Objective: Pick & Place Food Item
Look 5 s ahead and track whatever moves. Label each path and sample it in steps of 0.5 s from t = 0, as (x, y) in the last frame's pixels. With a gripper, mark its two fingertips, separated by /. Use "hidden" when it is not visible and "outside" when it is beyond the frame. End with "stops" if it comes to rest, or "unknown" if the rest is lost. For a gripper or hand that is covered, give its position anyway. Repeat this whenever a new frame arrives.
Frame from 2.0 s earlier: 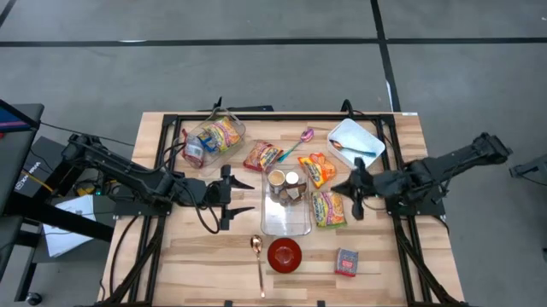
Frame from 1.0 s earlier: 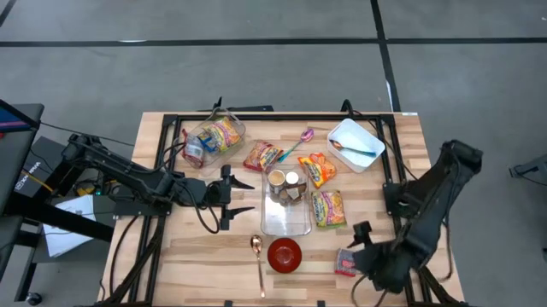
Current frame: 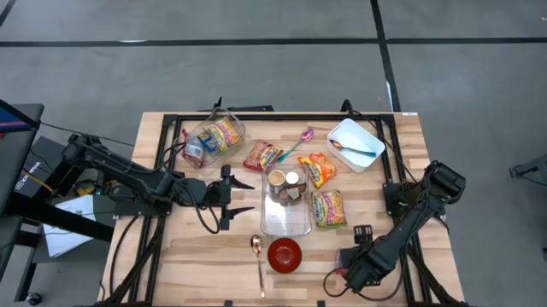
red and grey tin: (346, 262) (342, 261) (338, 259) stops
robot's right gripper: (364, 262)/(361, 245) (351, 264)/(349, 247) (354, 254)/(353, 237) (343, 260)/(345, 239) (351, 266)/(339, 245) (346, 265)/(329, 249) (342, 272)/(324, 255) (347, 267)/(328, 252) (347, 263)/(327, 249) (346, 257)/(328, 243) (346, 262)/(330, 248)

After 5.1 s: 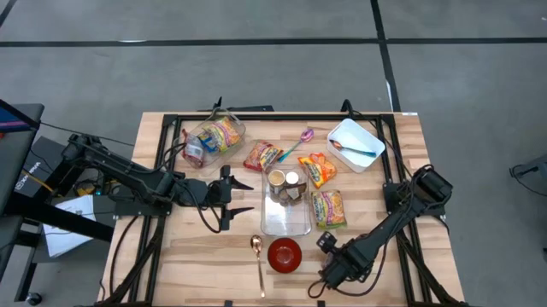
red and grey tin: (336, 262) hidden (317, 255) (312, 255) (306, 250) (304, 247) (301, 243) stops
robot's left gripper: (254, 190)/(254, 207) (254, 190)/(254, 207) (262, 207)/(258, 224) (275, 232)/(271, 247) (289, 238)/(283, 257) (296, 242)/(290, 257) (297, 241)/(292, 256) (298, 240)/(293, 256) (298, 238)/(292, 254) (297, 242)/(291, 257) (297, 244)/(292, 256)
robot's right gripper: (346, 263)/(330, 249) (346, 265)/(334, 249) (342, 262)/(332, 243) (325, 260)/(316, 240) (317, 254)/(308, 234) (314, 254)/(305, 234) (311, 249)/(302, 229) stops

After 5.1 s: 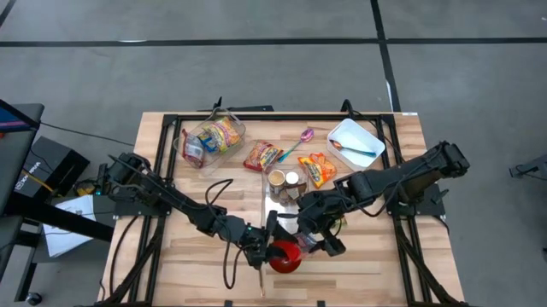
red and grey tin: (298, 245) (298, 244) (282, 220) (277, 199) (276, 199) (275, 203) (275, 205) (277, 207) stops
robot's left gripper: (297, 245)/(292, 256) (297, 243)/(292, 255) (282, 213)/(281, 229) (273, 190)/(275, 204) (274, 195)/(276, 208) (272, 196)/(274, 209) (273, 198)/(274, 210) (273, 193)/(276, 209) (276, 194)/(277, 211) (256, 208)/(254, 226) (229, 231)/(228, 249)
robot's right gripper: (309, 249)/(298, 231) (308, 246)/(297, 224) (317, 229)/(308, 203) (324, 227)/(318, 202) (328, 227)/(321, 202) (328, 228)/(322, 203) (328, 228)/(321, 203) (328, 228)/(322, 203) (328, 228)/(322, 203) (331, 226)/(326, 201) (343, 226)/(339, 201)

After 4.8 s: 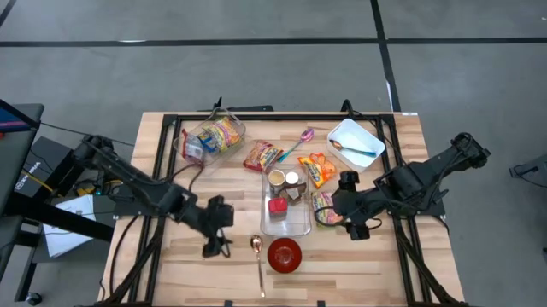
robot's left gripper: (234, 225)/(233, 242) (220, 227)/(223, 243) (230, 226)/(232, 239) (231, 222)/(233, 234) (240, 227)/(242, 240) (246, 233)/(248, 245) (252, 237)/(253, 250) (253, 240)/(253, 251) (253, 237)/(254, 244) (252, 241)/(252, 245) (251, 242)/(251, 246)
robot's right gripper: (336, 222)/(332, 198) (350, 219)/(350, 193) (350, 215)/(357, 189) stops

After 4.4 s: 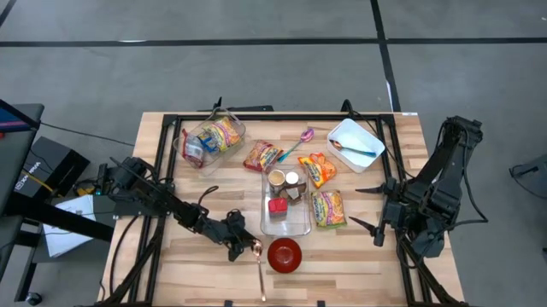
copper spoon: (260, 266) (260, 267) (259, 267) (259, 268) (253, 258) (247, 249) (242, 240) (242, 234) (246, 233) (262, 225) (288, 209)
robot's left gripper: (253, 240)/(253, 245) (250, 242)/(251, 246) (252, 243)/(252, 244) (252, 243)/(252, 243) (250, 238)/(250, 238) (239, 226)/(239, 226) (237, 218)/(237, 218) (232, 214)/(232, 214) (234, 216)/(234, 216) (247, 204)/(247, 204) (278, 195)/(278, 195)
robot's right gripper: (349, 216)/(355, 191) (349, 216)/(355, 191) (349, 216)/(355, 191) (349, 216)/(355, 191) (349, 216)/(355, 191) (349, 216)/(355, 191) (349, 216)/(355, 191) (349, 216)/(355, 191) (349, 215)/(355, 190) (346, 207)/(354, 182) (334, 192)/(344, 166)

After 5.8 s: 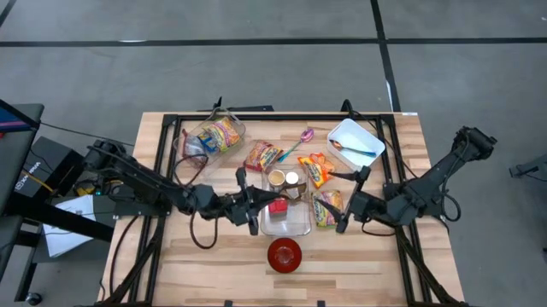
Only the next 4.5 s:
copper spoon: (302, 200) (305, 190) (305, 191) (305, 191) (305, 191) (305, 191) (305, 192) (306, 190) (312, 183) (329, 166)
robot's left gripper: (280, 195)/(280, 195) (285, 195)/(285, 195) (284, 194)/(284, 194) (284, 194)/(284, 194) (284, 194)/(284, 194) (284, 195)/(284, 195) (285, 195)/(285, 195) (286, 186)/(288, 190) (278, 163)/(284, 172) (248, 152)/(256, 161)
robot's right gripper: (317, 198)/(327, 173) (310, 203)/(319, 179) (305, 205)/(313, 180) (299, 201)/(307, 178) (300, 198)/(305, 181) (299, 195)/(303, 182) (301, 190)/(301, 188) (301, 188)/(301, 188) (314, 184)/(314, 184) (335, 165)/(335, 165)

